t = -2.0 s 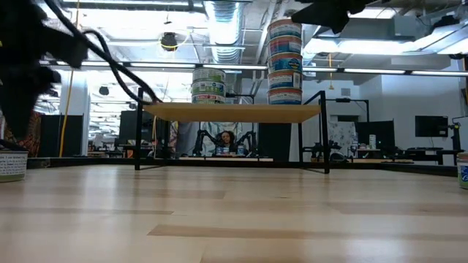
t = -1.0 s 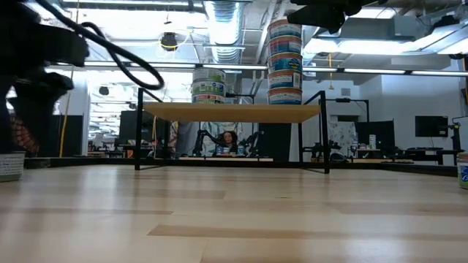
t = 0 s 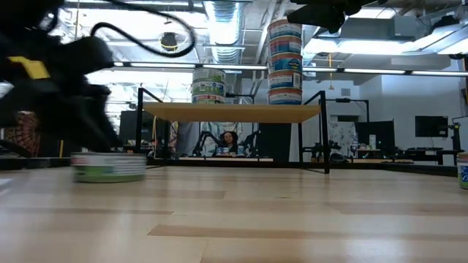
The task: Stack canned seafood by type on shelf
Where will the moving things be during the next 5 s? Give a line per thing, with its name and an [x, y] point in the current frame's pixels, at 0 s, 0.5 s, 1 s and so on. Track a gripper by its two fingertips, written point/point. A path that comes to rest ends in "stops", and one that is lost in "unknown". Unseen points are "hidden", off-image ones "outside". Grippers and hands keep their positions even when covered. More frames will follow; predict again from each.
green and white tuna can: [109, 167] [128, 167] [140, 162] [146, 153] [153, 148] [159, 148] [154, 148] [152, 115] [177, 62] [197, 55] [212, 50]
robot's left gripper: [121, 145]/[112, 151] [158, 120]/[147, 125] [132, 158]/[117, 175] [136, 168]/[136, 169] [128, 157]/[128, 158] [187, 108]/[166, 114] [167, 136]/[132, 135] [138, 120]/[123, 118] [194, 28]/[193, 22] [207, 41]/[208, 33] [206, 53]/[206, 44]
robot's right gripper: [291, 2]/[289, 20] [293, 10]/[291, 27] [293, 9]/[290, 26] [293, 9]/[290, 26] [293, 10]/[291, 27] [325, 17]/[319, 35] [335, 20]/[327, 38] [336, 16]/[327, 35] [343, 23]/[332, 41] [338, 29]/[329, 44] [336, 23]/[328, 40]

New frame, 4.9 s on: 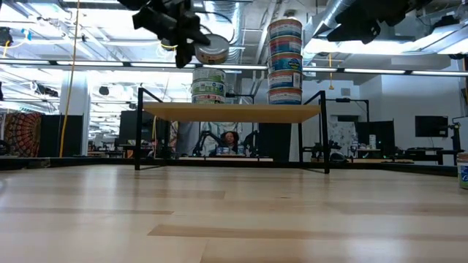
green and white tuna can: [212, 50] [212, 54] [212, 58] [213, 60] [209, 64] stops
green and white tuna can: [466, 171] [466, 171] [466, 171] [466, 171] [466, 171] [466, 171] [466, 171] [466, 171] [403, 174] [273, 174] [214, 172]
robot's left gripper: [207, 53]/[208, 44] [203, 56]/[204, 47] [205, 61]/[207, 50] [206, 64]/[208, 46] [201, 65]/[203, 54] [218, 28]/[214, 24] [205, 61]/[192, 56] [204, 69]/[192, 65] [201, 62]/[194, 56] [189, 57]/[182, 47] [157, 101]/[151, 98]
robot's right gripper: [336, 23]/[328, 40] [334, 18]/[325, 35] [332, 15]/[324, 33] [332, 14]/[324, 32] [333, 15]/[324, 33] [341, 35]/[335, 54] [435, 134]/[427, 139] outside [462, 175]/[447, 169] [322, 116]/[324, 124] [251, 110]/[266, 127]

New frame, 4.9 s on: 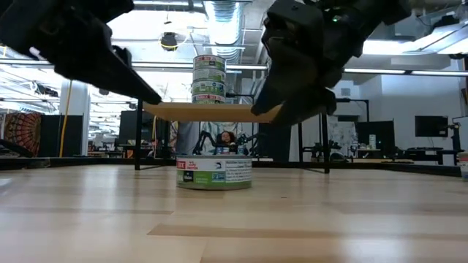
green and white tuna can: [214, 172] [214, 172] [211, 172] [235, 173] [259, 174] [279, 175] [272, 171] [280, 157] [258, 148] [240, 148] [241, 148]
robot's left gripper: [159, 98]/[152, 95] [157, 104]/[150, 101] [156, 105]/[150, 103] [152, 111]/[145, 106] [152, 111]/[145, 107] [155, 109]/[146, 105] [163, 98]/[157, 94] [164, 95]/[159, 90] [162, 92]/[151, 80] [193, 72]/[183, 54] [181, 91]/[169, 76]
robot's right gripper: [255, 112]/[270, 130] [246, 138]/[259, 149] [238, 159]/[251, 165] [275, 184]/[284, 180] [289, 137]/[290, 138] [300, 156]/[281, 137] [286, 175]/[281, 166] [309, 186]/[307, 182] [286, 137]/[283, 133] [297, 147]/[294, 138] [296, 137]/[282, 124]

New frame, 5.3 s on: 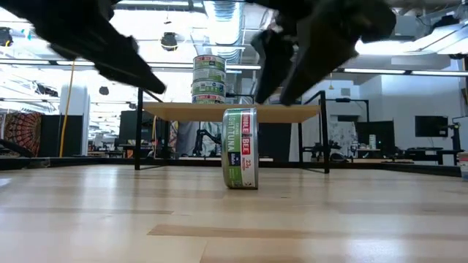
green and white tuna can: [240, 148] [241, 148] [243, 148] [245, 148] [247, 138] [246, 103] [240, 24] [237, 1] hidden hidden hidden
robot's left gripper: [163, 87]/[150, 73] [158, 82]/[153, 61] [131, 14]/outside [122, 27]/outside [117, 36]/outside [135, 26]/[135, 10] [158, 14]/[154, 35] outside/[189, 6] outside outside outside
robot's right gripper: [283, 104]/[259, 102] [278, 81]/[243, 80] [261, 97]/[221, 94] [264, 132]/[222, 125] [259, 139]/[233, 134] [260, 83]/[246, 89] outside/[239, 14] outside/[244, 5] outside outside outside

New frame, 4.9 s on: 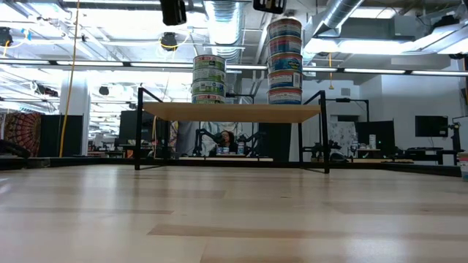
green and white tuna can: hidden hidden hidden [206, 18] [211, 29] [211, 42] [209, 43] [210, 45] [209, 45] [208, 48] [207, 50]
robot's left gripper: outside outside outside outside/[206, 4] [204, 21]/[205, 31] [210, 35]/[210, 44] [211, 30]/[212, 44] [210, 38]/[211, 49] [211, 33]/[211, 40] [210, 36]/[210, 43] [212, 30]/[213, 37]

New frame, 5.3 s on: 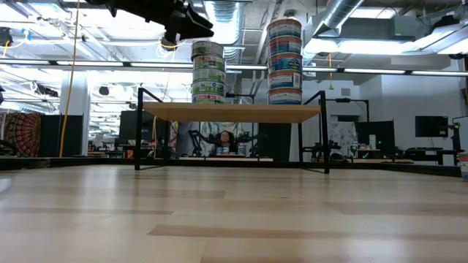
blue and orange seafood can: [466, 167] [466, 167] [466, 167] [466, 167] [466, 167] [466, 167] [466, 167] [466, 167] [466, 167] [427, 167] [363, 167]
robot's left gripper: [211, 27]/[212, 34] [187, 29]/[187, 37] [192, 47]/[193, 58] [188, 30]/[191, 40] [209, 34]/[212, 42] [205, 36]/[207, 42] [220, 12]/[217, 15] [221, 47]/[210, 44] [231, 79]/[217, 80] [211, 94]/[203, 95] [185, 54]/[180, 53]
robot's right gripper: outside outside outside outside outside outside outside [381, 75]/[381, 80] outside/[465, 129] outside [369, 148]/[365, 146]

